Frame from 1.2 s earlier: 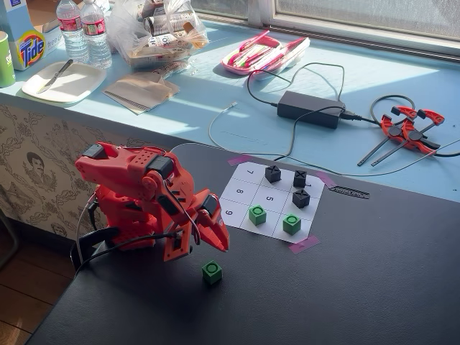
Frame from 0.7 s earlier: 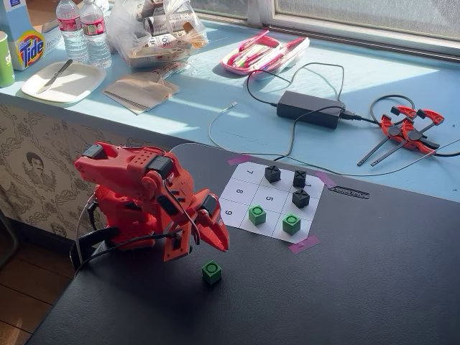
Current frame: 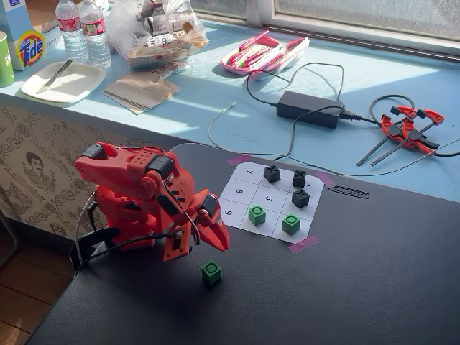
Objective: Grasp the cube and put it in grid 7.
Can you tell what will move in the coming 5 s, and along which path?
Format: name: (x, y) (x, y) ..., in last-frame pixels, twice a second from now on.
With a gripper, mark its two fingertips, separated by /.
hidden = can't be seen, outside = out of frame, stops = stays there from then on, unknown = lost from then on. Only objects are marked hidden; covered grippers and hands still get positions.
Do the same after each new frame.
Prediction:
green cube with circle mark: (211, 272) (211, 272) (211, 272) (211, 272) (211, 272) (211, 272) (211, 272) (217, 268) (235, 224) (247, 162) (244, 157)
red robot gripper: (225, 252)/(228, 249) (225, 252)/(228, 249) (223, 253)/(226, 250) (219, 256)/(222, 253) (202, 231)/(219, 221) (195, 260)/(219, 244) (201, 275)/(220, 261) (210, 274)/(224, 261) (232, 231)/(242, 218) (247, 169)/(251, 156) (245, 162)/(248, 152)

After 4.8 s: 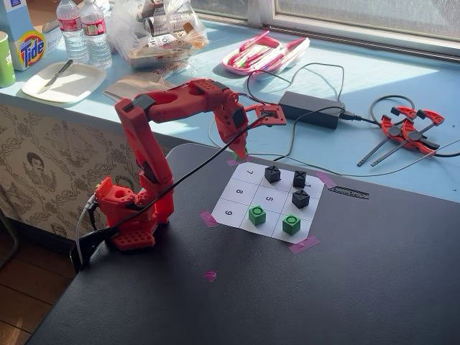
green cube with circle mark: (241, 153) (248, 163) (247, 170) stops
red robot gripper: (241, 159)/(244, 148) (251, 167)/(252, 157) (249, 173)/(251, 162) (261, 163)/(261, 148) (272, 141)/(272, 128) (249, 192)/(250, 188) (236, 224)/(238, 220) (229, 242)/(232, 239) stops

